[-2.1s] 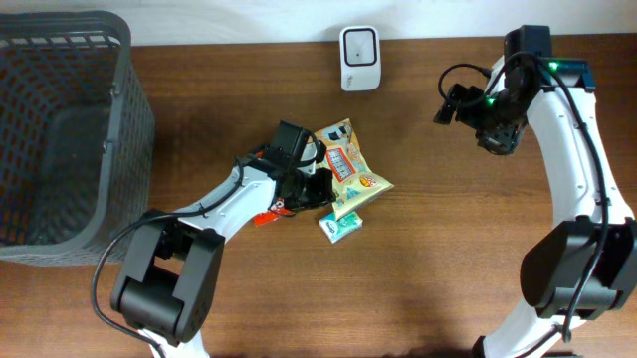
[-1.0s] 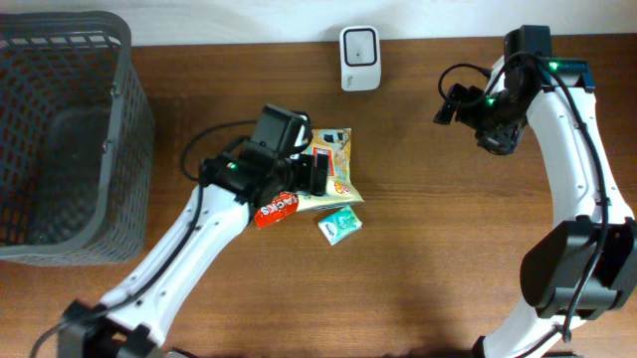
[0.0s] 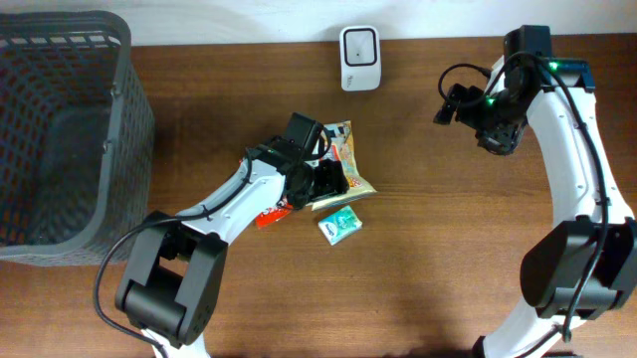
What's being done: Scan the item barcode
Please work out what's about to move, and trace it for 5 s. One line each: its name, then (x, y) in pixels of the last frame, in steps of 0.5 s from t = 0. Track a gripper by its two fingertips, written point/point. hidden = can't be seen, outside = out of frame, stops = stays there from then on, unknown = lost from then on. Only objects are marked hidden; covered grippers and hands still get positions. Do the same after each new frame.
yellow snack bag: (335, 166) (346, 159) (351, 154) (351, 153) (351, 153) (351, 154) (344, 157) (342, 159) (308, 133) (274, 113) (285, 137)
red candy packet: (273, 193) (273, 193) (273, 193) (275, 193) (273, 191) (270, 198) (271, 201) (272, 202) (267, 205) (260, 207) (253, 202)
orange tissue pack: hidden (313, 185) (313, 185) (313, 185) (313, 185) (313, 185) (310, 185) (308, 185) (300, 185) (293, 187) (302, 192)
robot's left gripper: (317, 195)/(347, 186) (323, 184)/(349, 177) (331, 174)/(335, 173) (289, 144)/(331, 138) (269, 152)/(307, 142) (286, 156)/(323, 144) (308, 149)/(343, 139) (326, 147)/(326, 147) (295, 136)/(295, 136) (261, 86)/(261, 86) (302, 122)/(304, 124)
robot's right gripper: (437, 120)/(478, 142) (437, 120)/(478, 142) (437, 120)/(478, 142) (435, 106)/(474, 129) (389, 131)/(389, 131) (366, 146)/(366, 146) (353, 148)/(353, 149) (358, 160)/(358, 160) (433, 114)/(434, 114) (489, 112)/(489, 112) (494, 112)/(494, 112)

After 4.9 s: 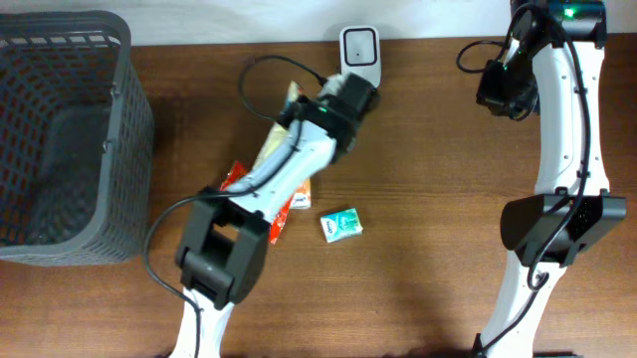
yellow snack bag: (282, 134) (297, 149) (307, 156) (310, 156) (310, 156) (302, 146) (292, 132) (282, 119) (271, 120) (265, 124) (274, 135)
orange tissue pack: (299, 191) (316, 197) (322, 199) (321, 199) (321, 199) (327, 202) (334, 205) (340, 209) stops
robot's left gripper: (287, 115)/(287, 115) (342, 151)/(347, 156) (287, 125)/(325, 140) (264, 132)/(309, 138) (250, 138)/(294, 142) (271, 162)/(312, 162) (309, 172)/(309, 172) (262, 125)/(262, 125) (225, 113)/(225, 113) (273, 148)/(284, 156) (294, 147)/(323, 156)
robot's right gripper: (494, 112)/(494, 112) (494, 112)/(494, 112) (462, 105)/(510, 119) (414, 120)/(462, 131) (383, 123)/(430, 130) (380, 133)/(425, 140) (378, 149)/(421, 156) (376, 142)/(419, 148) (384, 139)/(428, 144) (394, 141)/(439, 146) (431, 118)/(474, 133)

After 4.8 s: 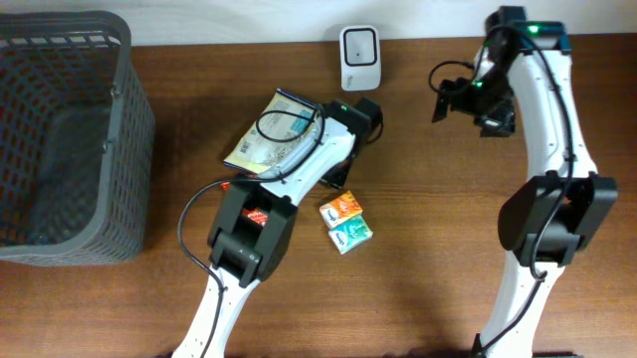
yellow snack bag: (273, 134) (278, 136) (295, 143) (327, 156) (359, 168) (363, 172) (363, 173) stops
orange tissue pack: (340, 209) (340, 209) (344, 212) (352, 219) (360, 227) (362, 231) (363, 234) stops
teal tissue pack: (350, 234) (350, 234) (351, 237) (353, 244) (354, 252) (354, 256) (354, 259) stops
robot's left gripper: (297, 170)/(321, 181) (237, 108)/(254, 109) (279, 155)/(291, 155) (359, 178)/(376, 182) (275, 130)/(321, 129) (256, 126)/(287, 126) (231, 126)/(261, 124) (228, 126)/(261, 124) (228, 126)/(261, 124) (250, 134)/(284, 132) (317, 166)/(344, 170)
robot's right gripper: (434, 120)/(478, 134) (421, 119)/(463, 133) (410, 124)/(453, 137) (434, 133)/(477, 150) (434, 127)/(477, 143) (383, 166)/(401, 168) (358, 205)/(358, 205) (349, 184)/(349, 184) (345, 189)/(345, 189) (386, 139)/(420, 152) (394, 174)/(427, 188)

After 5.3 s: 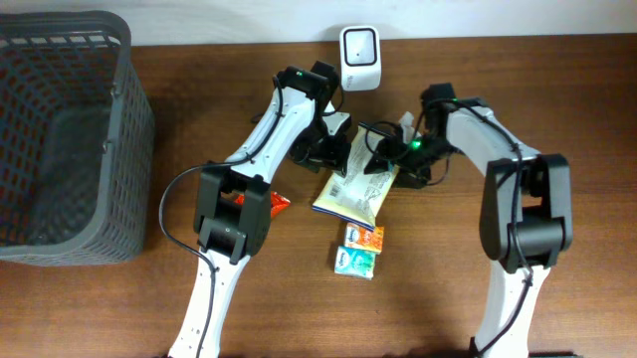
yellow snack bag: (360, 176) (385, 174) (414, 183) (425, 185) (428, 184) (423, 179) (364, 147) (305, 114) (329, 145) (337, 154) (336, 155)
robot's left gripper: (321, 170)/(345, 175) (309, 170)/(335, 175) (310, 169)/(335, 173) (342, 166)/(368, 172) (393, 193)/(420, 199) (399, 207)/(399, 207) (316, 129)/(316, 129) (299, 116)/(299, 116) (358, 150)/(366, 158) (336, 109)/(381, 131) (213, 84)/(265, 87)
robot's right gripper: (366, 173)/(389, 184) (396, 176)/(396, 176) (414, 142)/(427, 140) (450, 135)/(494, 152) (447, 149)/(490, 167) (449, 148)/(491, 167) (452, 148)/(494, 166) (456, 150)/(500, 166) (462, 153)/(506, 171) (456, 152)/(496, 174) (350, 126)/(392, 141)

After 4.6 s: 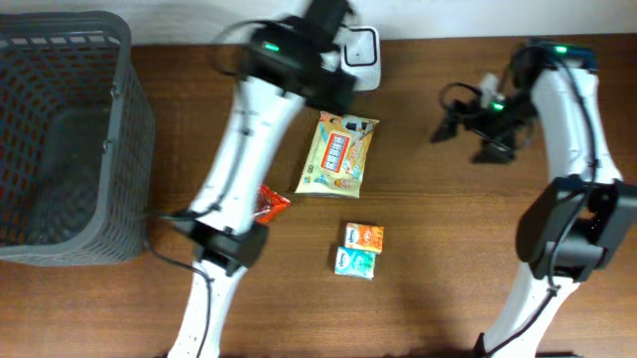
robot's left gripper: (287, 85)/(338, 99) (200, 88)/(252, 89) (178, 100)/(230, 98) (178, 100)/(230, 98) stops
robot's right gripper: (429, 140)/(466, 159) (336, 127)/(379, 142) (324, 144)/(363, 155) (335, 156)/(343, 158) (335, 138)/(367, 144) (327, 157)/(367, 160) (349, 156)/(350, 156) (326, 150)/(369, 152) (328, 159)/(369, 161) (343, 159)/(355, 159) (352, 163)/(353, 163)

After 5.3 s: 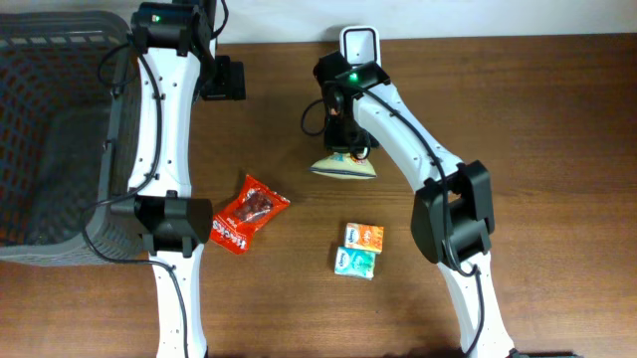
yellow snack bag: (346, 145) (358, 94) (369, 42) (370, 33) (428, 25) (619, 142) (626, 175) (631, 202) stops
robot's left gripper: (183, 100)/(234, 97) (183, 100)/(234, 97) (183, 100)/(234, 97) (183, 100)/(234, 97) (183, 100)/(234, 97) (184, 100)/(234, 97) (184, 100)/(234, 97) (184, 100)/(234, 97) (184, 100)/(234, 97) (231, 105)/(277, 98) (240, 149)/(287, 147)
robot's right gripper: (349, 149)/(350, 149) (359, 83)/(359, 83) (374, 26)/(375, 26) (369, 33)/(369, 33) (457, 12)/(458, 13) outside outside outside (579, 144)/(625, 189) stops

